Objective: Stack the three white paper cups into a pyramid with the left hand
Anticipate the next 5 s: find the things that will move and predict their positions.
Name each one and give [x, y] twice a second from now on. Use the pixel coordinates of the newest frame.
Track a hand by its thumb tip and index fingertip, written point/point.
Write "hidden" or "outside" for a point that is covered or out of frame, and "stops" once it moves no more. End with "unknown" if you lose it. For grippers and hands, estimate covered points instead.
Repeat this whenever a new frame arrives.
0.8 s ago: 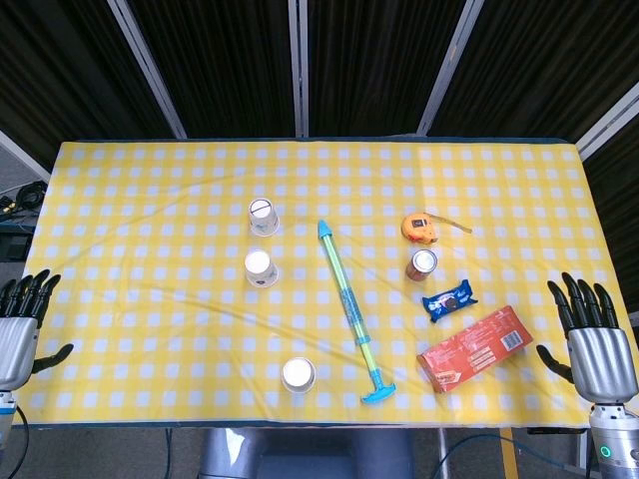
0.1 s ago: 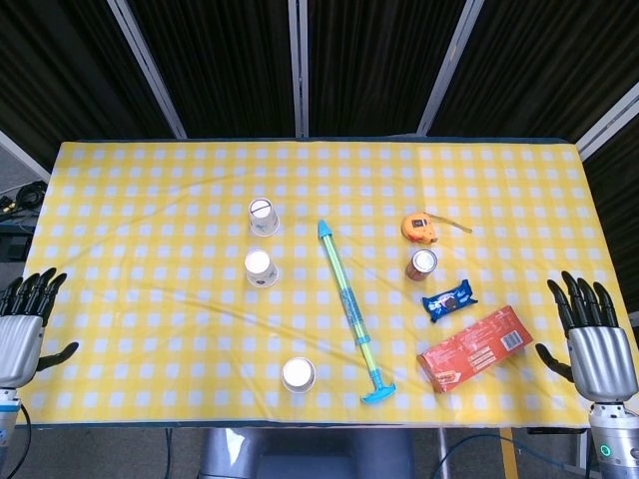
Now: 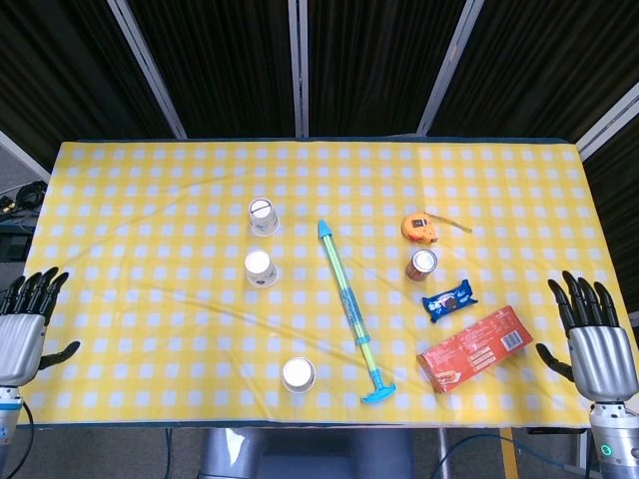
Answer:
white paper cup: [261, 268] [261, 268] [261, 268] [261, 268] [261, 268] [255, 287] [251, 315] [256, 369] [260, 375] stops
left robot hand: [79, 343]/[68, 273] [121, 312]/[126, 246] [203, 270]/[219, 228] [239, 271]/[261, 232] [248, 275]/[265, 249] [240, 294]/[259, 268] [235, 321]/[254, 297] [238, 372]/[261, 351] [244, 377]/[267, 358] [240, 380]/[279, 341] [219, 322]/[251, 272]
right robot hand: [537, 344]/[549, 280] [540, 341]/[552, 277] [546, 336]/[562, 270] [558, 331]/[579, 265] [561, 330]/[585, 264] [561, 332]/[586, 266] [561, 333]/[587, 267] [565, 334]/[593, 268] stops

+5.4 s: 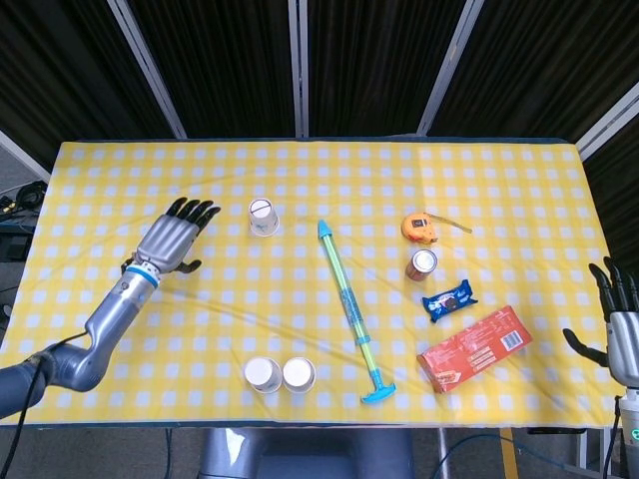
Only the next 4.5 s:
white paper cup with black line: [263, 218] [263, 218] [263, 218] [265, 221] [270, 229] [263, 300] [274, 345] [280, 368] stops
left robot hand: [200, 262]/[220, 209] [229, 233]/[245, 187] [250, 223]/[265, 187] [255, 226]/[267, 201] [258, 233]/[273, 209] [246, 304]/[269, 282] [255, 349]/[282, 329] [262, 370]/[291, 352] [254, 366]/[285, 339] [239, 348]/[275, 303]
right robot hand: [564, 330]/[590, 264] [576, 323]/[606, 258] [578, 323]/[610, 257] [578, 323]/[611, 257] [570, 327]/[600, 261] [560, 338]/[589, 271] [565, 344]/[599, 277] [570, 345]/[608, 278] [569, 345]/[606, 278] [563, 345]/[596, 278]

